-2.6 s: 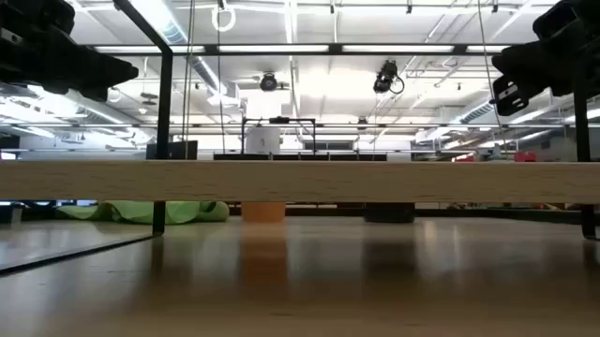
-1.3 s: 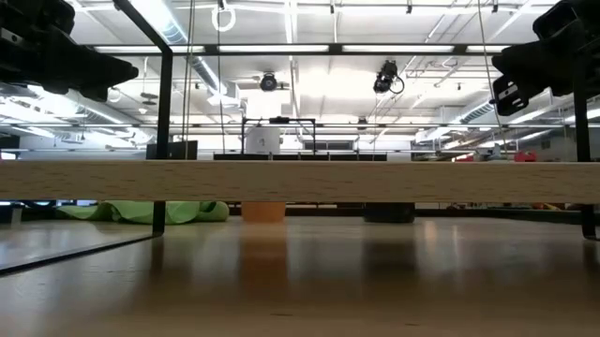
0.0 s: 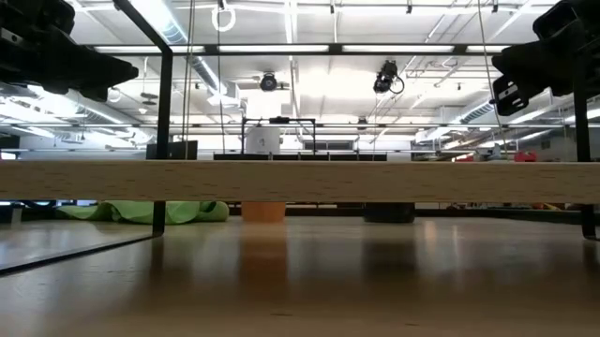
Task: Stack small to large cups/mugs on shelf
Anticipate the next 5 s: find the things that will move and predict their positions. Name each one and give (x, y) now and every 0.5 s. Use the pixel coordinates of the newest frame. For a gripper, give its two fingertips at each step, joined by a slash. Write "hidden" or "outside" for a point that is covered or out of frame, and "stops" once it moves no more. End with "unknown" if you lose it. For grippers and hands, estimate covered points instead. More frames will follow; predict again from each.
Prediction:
left gripper: (138, 72)/(132, 68) (138, 72)/(132, 68) (138, 72)/(132, 68) (138, 72)/(132, 68) (138, 66)/(132, 62) (138, 49)/(133, 44) (139, 33)/(133, 29) (138, 27)/(132, 23) stops
right gripper: (492, 62)/(502, 54) (492, 62)/(502, 54) (492, 62)/(502, 54) (492, 61)/(501, 54) (491, 59)/(501, 51) outside outside outside outside (435, 90)/(438, 87) (442, 146)/(445, 142)

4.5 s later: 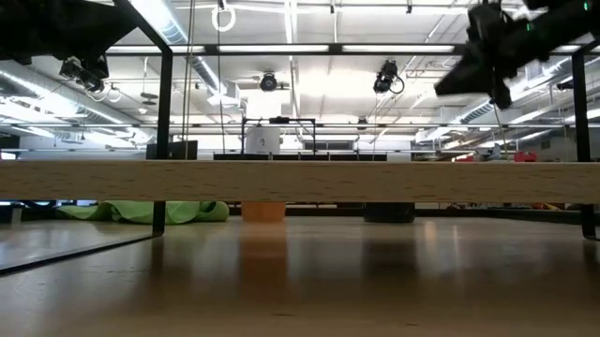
right gripper: (435, 90)/(438, 87) (442, 146)/(445, 142) (437, 164)/(441, 161) (434, 169)/(439, 165) (428, 165)/(433, 162) (421, 170)/(425, 167) (413, 184)/(415, 180) (398, 185)/(398, 181) (395, 187)/(394, 183) (393, 186)/(392, 183) (390, 186)/(391, 183)

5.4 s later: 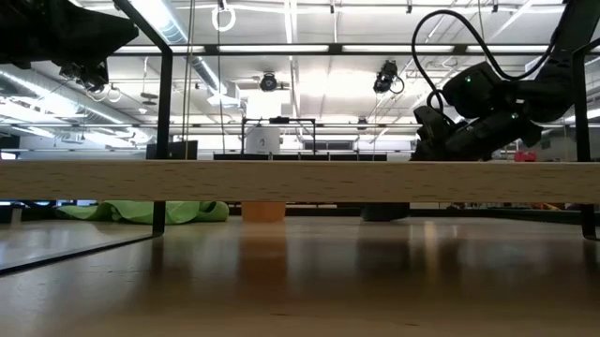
dark blue mug: (383, 197) (389, 191) (382, 184) (367, 169) (386, 187) (398, 190) (386, 184) (389, 187) (397, 192) (391, 194) (386, 196)
right gripper: (388, 185)/(389, 183) (389, 181)/(390, 178) (382, 170)/(383, 168) (364, 154)/(366, 151) (386, 173)/(388, 170) (396, 178)/(398, 175) (386, 171)/(388, 168) (388, 173)/(390, 170) (395, 179)/(397, 176) (392, 181)/(394, 178) (390, 183)/(391, 180)

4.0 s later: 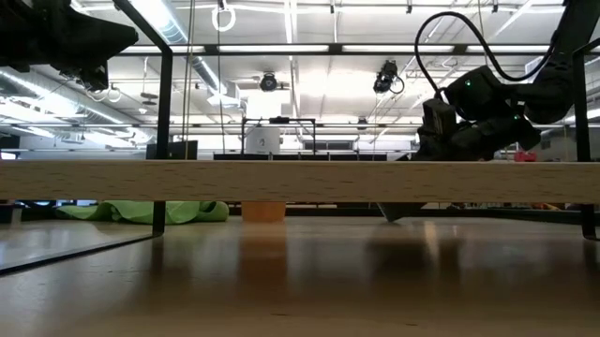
dark blue mug: (397, 192) (391, 194) (386, 196) (380, 198) stops
left gripper: (139, 36)/(134, 32) (139, 36)/(134, 32) (139, 36)/(134, 32) (139, 36)/(134, 32) (139, 36)/(134, 32) (139, 36)/(134, 32) (139, 38)/(134, 33) (140, 43)/(135, 38) (142, 44)/(137, 40) (143, 49)/(139, 44) (146, 55)/(143, 50)
right gripper: (395, 179)/(397, 176) (392, 181)/(394, 178) (390, 183)/(391, 180) (387, 184)/(388, 179) (379, 155)/(384, 142) (358, 56)/(361, 43) (403, 20)/(407, 19) (428, 118)/(428, 111) (423, 127)/(423, 120) (411, 128)/(411, 122) (398, 143)/(398, 138)

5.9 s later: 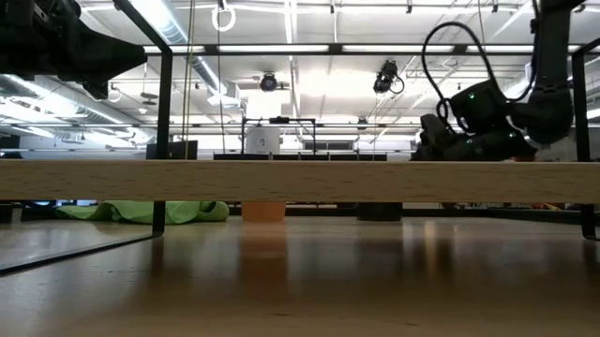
dark blue mug: (380, 198) (381, 198) (380, 198) (379, 198) (376, 192) (368, 177) (368, 128) (377, 95) (372, 62) (363, 28) (345, 0)
right gripper: (395, 185)/(397, 181) (377, 189)/(378, 184) (375, 188)/(376, 184) (374, 187)/(375, 183) (371, 182)/(373, 178) (363, 163)/(365, 159) (365, 111)/(367, 107) (377, 74)/(379, 70) (376, 47)/(378, 44) (371, 21)/(373, 20) (358, 0)/(360, 0)

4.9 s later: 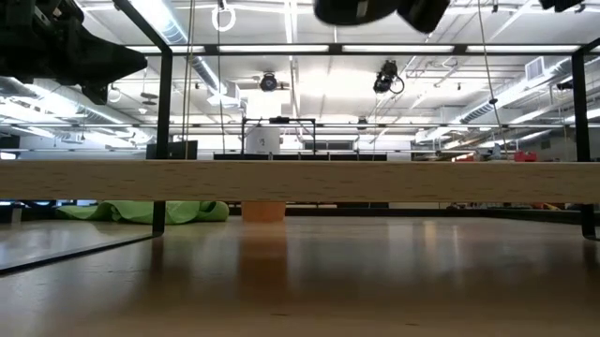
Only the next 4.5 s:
dark blue mug: (356, 0) (301, 0) (265, 4) (258, 12) (258, 33) (260, 57) (256, 72) (247, 76) (248, 79) (240, 74)
right gripper: (367, 0)/(369, 0) (322, 0)/(325, 0) (293, 0)/(296, 0) (286, 0)/(289, 0) (283, 4)/(286, 3) (280, 10)/(284, 7) (279, 15)/(282, 12) (287, 22)/(284, 19) (318, 36)/(294, 31) (300, 28)/(283, 25)

